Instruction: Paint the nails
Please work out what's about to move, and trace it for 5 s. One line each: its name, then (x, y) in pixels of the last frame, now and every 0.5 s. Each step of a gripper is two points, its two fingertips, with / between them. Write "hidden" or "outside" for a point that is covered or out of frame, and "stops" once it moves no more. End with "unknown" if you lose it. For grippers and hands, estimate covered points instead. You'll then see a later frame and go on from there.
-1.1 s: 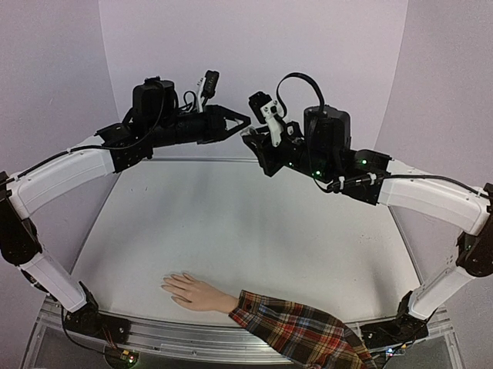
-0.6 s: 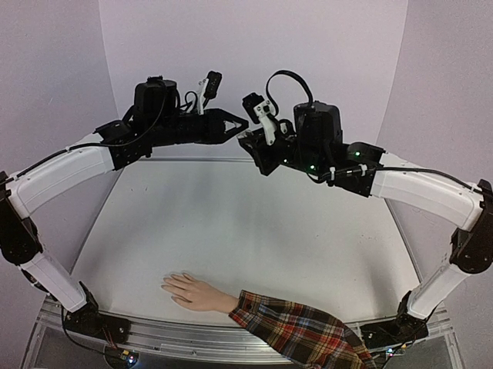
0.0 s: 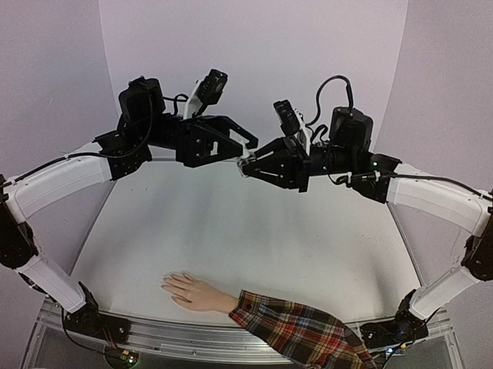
clear nail polish bottle with white cap: (246, 160) (251, 149) (246, 146) (238, 149) (238, 155) (247, 140) (244, 135) (244, 137) (242, 145) stops
left gripper: (257, 142)/(243, 151) (245, 126)/(245, 132) (254, 135)/(254, 140) (251, 132)/(250, 137) (246, 129)/(243, 137) (236, 114)/(237, 121) (245, 117)/(246, 122) (248, 121)/(248, 126) (240, 116)/(240, 123) (232, 119)/(233, 125) (241, 134)/(241, 139)
right gripper: (248, 158)/(243, 169) (254, 150)/(247, 159) (251, 145)/(242, 154) (244, 148)/(237, 158) (244, 150)/(238, 163) (251, 140)/(242, 150) (249, 136)/(239, 144) (249, 136)/(240, 145) (248, 144)/(241, 155) stops

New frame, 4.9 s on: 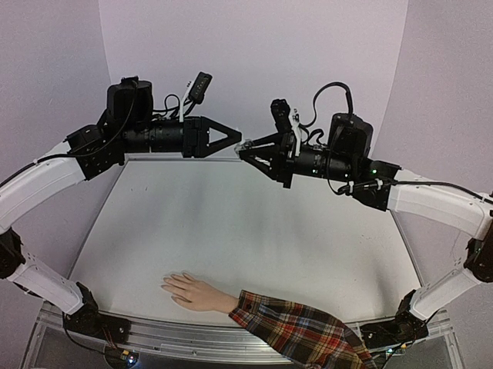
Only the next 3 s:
clear nail polish bottle with white cap: (242, 144) (232, 147) (207, 154) hidden hidden hidden (172, 224)
left gripper: (241, 134)/(241, 139) (233, 136)/(232, 142) (208, 141)/(204, 149) (185, 191)/(187, 199) (176, 215)/(181, 222) (173, 210)/(178, 218) (154, 164)/(162, 180)
right gripper: (247, 144)/(239, 154) (248, 152)/(241, 161) (254, 174)/(249, 177) (289, 169)/(296, 189) (308, 165)/(320, 193) (321, 163)/(330, 191) (359, 162)/(361, 186)

